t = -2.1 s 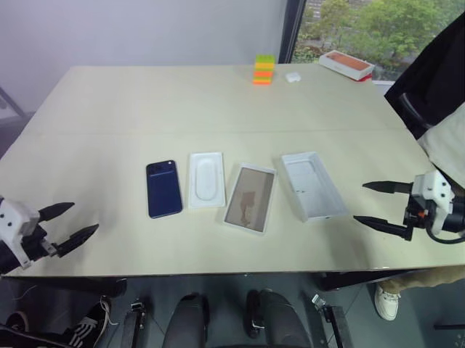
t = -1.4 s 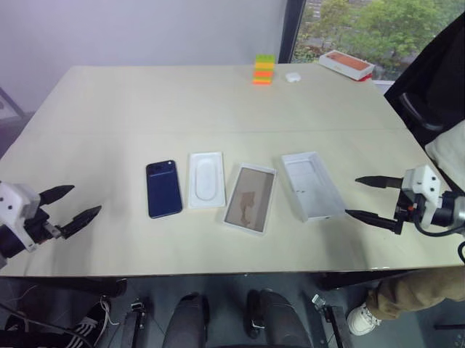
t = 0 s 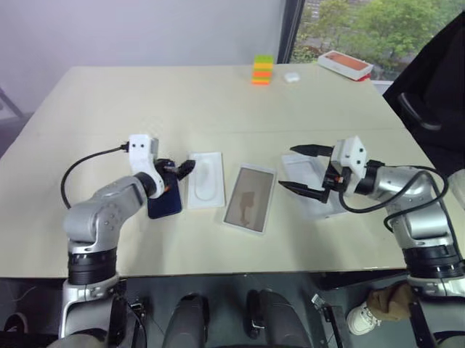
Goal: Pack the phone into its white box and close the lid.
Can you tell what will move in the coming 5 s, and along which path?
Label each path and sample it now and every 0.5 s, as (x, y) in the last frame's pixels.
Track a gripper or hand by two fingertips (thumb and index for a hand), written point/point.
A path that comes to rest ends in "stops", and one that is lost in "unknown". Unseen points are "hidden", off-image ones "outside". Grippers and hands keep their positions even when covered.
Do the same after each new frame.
white insert tray: (206, 180) (206, 180) (207, 180) (208, 180) (211, 182) (199, 168) (189, 160) (193, 162) (202, 165) (215, 168) (230, 177)
white box base with brown interior: (250, 198) (250, 198) (250, 198) (250, 198) (252, 199) (251, 199) (251, 199) (249, 196) (244, 192) (238, 189) (237, 189)
left gripper: (183, 168)/(195, 161) (195, 176)/(205, 169) (199, 184)/(209, 177) (198, 189)/(206, 180) (199, 191)/(201, 187) (186, 176)/(188, 173) (176, 169)/(179, 166) (181, 171)/(183, 168) (189, 173)/(191, 170) (202, 176)/(205, 172) (216, 186)/(219, 180)
right gripper: (290, 149)/(278, 181) (290, 147)/(278, 180) (288, 146)/(275, 180) (286, 146)/(273, 179) (284, 144)/(272, 178) (279, 167)/(272, 202) (246, 195)/(239, 229) (243, 213)/(239, 230) (239, 216)/(237, 226) (237, 203)/(236, 223) (268, 185)/(264, 206)

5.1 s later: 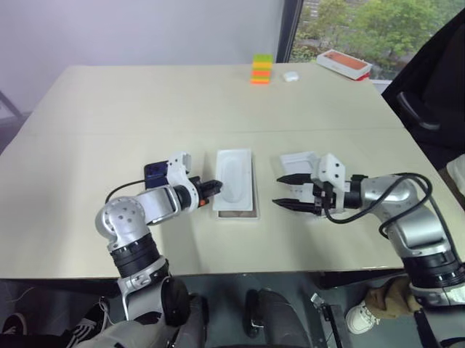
box lid with orange phone picture: (346, 65) (346, 65) (346, 65) (346, 65) (341, 63) (336, 62) (337, 62) (337, 62) (340, 63) stops
left gripper: (220, 189)/(222, 183) (205, 181)/(209, 179) (186, 171)/(190, 174) (164, 164)/(170, 173) (155, 168)/(159, 172) (145, 172)/(148, 171) (131, 177)/(133, 175) (137, 182)/(139, 180) (143, 187)/(146, 184) (151, 189)/(153, 185) (155, 192)/(156, 188)
right gripper: (276, 180)/(272, 201) (259, 179)/(257, 194) (242, 179)/(242, 187) (229, 180)/(230, 182) (223, 172)/(224, 174) (217, 163)/(218, 166) (196, 165)/(197, 167) (181, 170)/(182, 172) (177, 180)/(179, 183) (179, 188)/(180, 191) (183, 187)/(184, 190)

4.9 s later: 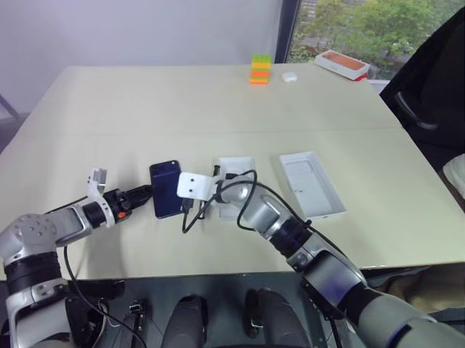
dark blue phone: (168, 189) (170, 188) (169, 185) (165, 186) (162, 183) (162, 183) (193, 176) (229, 170) (232, 176) (226, 173) (189, 165)
left gripper: (153, 191)/(155, 188) (162, 193)/(162, 187) (173, 193)/(176, 187) (171, 198)/(174, 194) (167, 196)/(169, 192) (167, 194)/(170, 190) (198, 189)/(200, 185) (233, 184)/(235, 180) (234, 189)/(237, 185) (228, 185)/(230, 182) (196, 177)/(198, 174)
right gripper: (182, 187)/(183, 190) (185, 187)/(186, 189) (183, 188)/(184, 191) (182, 189)/(182, 192) (182, 186)/(182, 189) (193, 170)/(189, 177) (245, 161)/(236, 188) (283, 163)/(274, 195) (289, 166)/(281, 199) (279, 168)/(272, 201) (257, 190)/(252, 221)

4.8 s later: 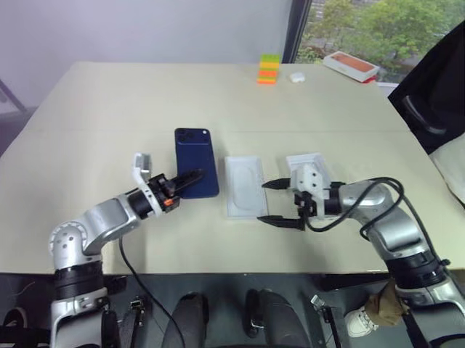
dark blue phone: (196, 163) (175, 169) (172, 171) (175, 172) (173, 169) (185, 176) (201, 186) (211, 190) (213, 191) (213, 193) (212, 194)
white insert tray: (246, 186) (245, 186) (248, 188) (246, 187) (222, 193) (219, 194) (219, 195) (219, 195) (216, 195) stops
white box base with brown interior: (246, 188) (245, 188) (248, 189) (246, 188) (222, 194) (219, 195) (219, 196) (219, 196) (216, 196) stops
box lid with orange phone picture: (351, 66) (350, 65) (349, 65) (348, 65) (346, 65) (377, 54) (419, 40) (464, 26) hidden hidden hidden
left gripper: (202, 175)/(204, 172) (183, 181)/(185, 177) (179, 183)/(181, 180) (181, 185)/(184, 182) (180, 181)/(182, 178) (191, 189)/(193, 185) (205, 199)/(207, 195) (214, 203)/(218, 198) (220, 199)/(226, 192) (218, 203)/(224, 196) (208, 207)/(214, 202)
right gripper: (262, 186)/(256, 218) (247, 199)/(243, 225) (243, 208)/(241, 222) (242, 210)/(240, 219) (218, 218)/(216, 227) (230, 206)/(227, 221) (251, 190)/(246, 213) (261, 180)/(255, 206) (256, 177)/(250, 203) (253, 175)/(247, 202) (251, 174)/(244, 201)
human hand on the right: outside outside outside outside (375, 58)/(371, 49) (392, 56)/(388, 49) (421, 54)/(412, 49) outside outside outside outside

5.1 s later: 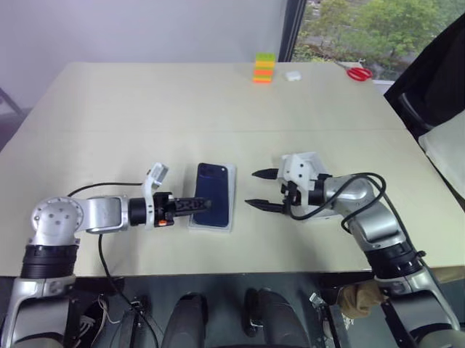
dark blue phone: (211, 194) (213, 197) (214, 197) (214, 197) (214, 197) (214, 197) (213, 197) (216, 198) (229, 200) (251, 203) (255, 203)
white insert tray: (213, 196) (213, 197) (214, 197) (214, 197) (214, 197) (214, 197) (213, 197) (216, 198) (229, 200) (251, 203) (255, 203)
white box base with brown interior: (213, 198) (213, 199) (214, 199) (214, 199) (214, 199) (214, 199) (213, 199) (216, 199) (229, 201) (251, 203) (256, 204)
box lid with orange phone picture: hidden hidden (430, 86) (408, 159) (408, 159) (407, 159) (406, 158) (407, 159) (412, 161) (416, 164) (429, 174)
left gripper: (206, 208)/(211, 203) (203, 207)/(207, 204) (197, 187)/(199, 184) (195, 181)/(197, 178) (202, 193)/(204, 191) (199, 191)/(201, 189) (191, 182)/(192, 184) (193, 189)/(194, 192) (208, 198)/(208, 200) (229, 201)/(230, 203) (233, 201)/(234, 203)
right gripper: (251, 174)/(244, 201) (249, 173)/(242, 200) (239, 173)/(235, 190) (222, 183)/(221, 185) (223, 189)/(223, 191) (233, 184)/(231, 190) (247, 176)/(243, 186) (244, 189)/(244, 191) (250, 199)/(250, 201) (271, 200)/(270, 202) (276, 200)/(275, 202)
human hand on the right: outside outside (447, 88)/(442, 73) (432, 157)/(402, 152) outside outside outside outside outside (451, 132)/(453, 115) (455, 145)/(424, 148)

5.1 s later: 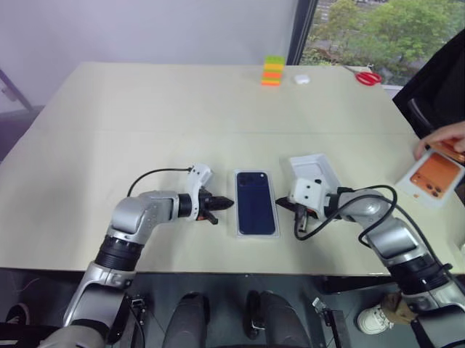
dark blue phone: (255, 203) (249, 202) (250, 202) (249, 202) (249, 202) (250, 202) (249, 202) (247, 202) stops
white insert tray: (255, 203) (249, 202) (250, 202) (249, 202) (249, 202) (250, 202) (249, 202) (247, 202) stops
white box base with brown interior: (256, 204) (250, 203) (251, 203) (250, 203) (250, 203) (251, 203) (250, 203) (247, 203) stops
white box lid: (321, 188) (316, 184) (318, 184) (317, 184) (317, 184) (318, 184) (312, 175) (276, 145) (228, 136) (207, 179) (212, 194)
box lid with orange phone picture: (432, 177) (447, 189) (438, 154) (397, 80) (346, 69) (345, 72) (342, 71) (339, 70) (336, 69) stops
plain white box base: hidden hidden (441, 184) (392, 109) (353, 91) (356, 93) (353, 92) (351, 90) (348, 89) stops
orange phone: (452, 151) (460, 160) (460, 130) (439, 64) (384, 51) (396, 49) hidden hidden hidden hidden hidden
left gripper: (233, 201)/(234, 203) (204, 189)/(211, 197) (184, 173)/(200, 190) (181, 174)/(197, 193) (182, 175)/(200, 193) (183, 174)/(201, 193) (182, 173)/(201, 191) (178, 169)/(197, 186) (167, 160)/(187, 177) (158, 162)/(176, 176) (185, 180)/(193, 186)
right gripper: (276, 200)/(275, 202) (291, 181)/(285, 187) (295, 182)/(278, 191) (299, 190)/(280, 192) (303, 193)/(285, 192) (303, 195)/(290, 196) (295, 188)/(288, 190) (264, 154)/(261, 153) (224, 140)/(220, 136) (205, 180)/(201, 176) (209, 194)/(206, 190)
human hand on the left: outside outside outside (402, 107)/(382, 124) (370, 86)/(348, 102) (389, 86)/(361, 101) outside outside outside outside outside
human hand on the right: (456, 149)/(416, 156) (452, 158)/(437, 163) (451, 138)/(443, 129) (433, 81)/(424, 74) (375, 40)/(375, 61) (386, 34)/(368, 61) outside outside outside outside outside

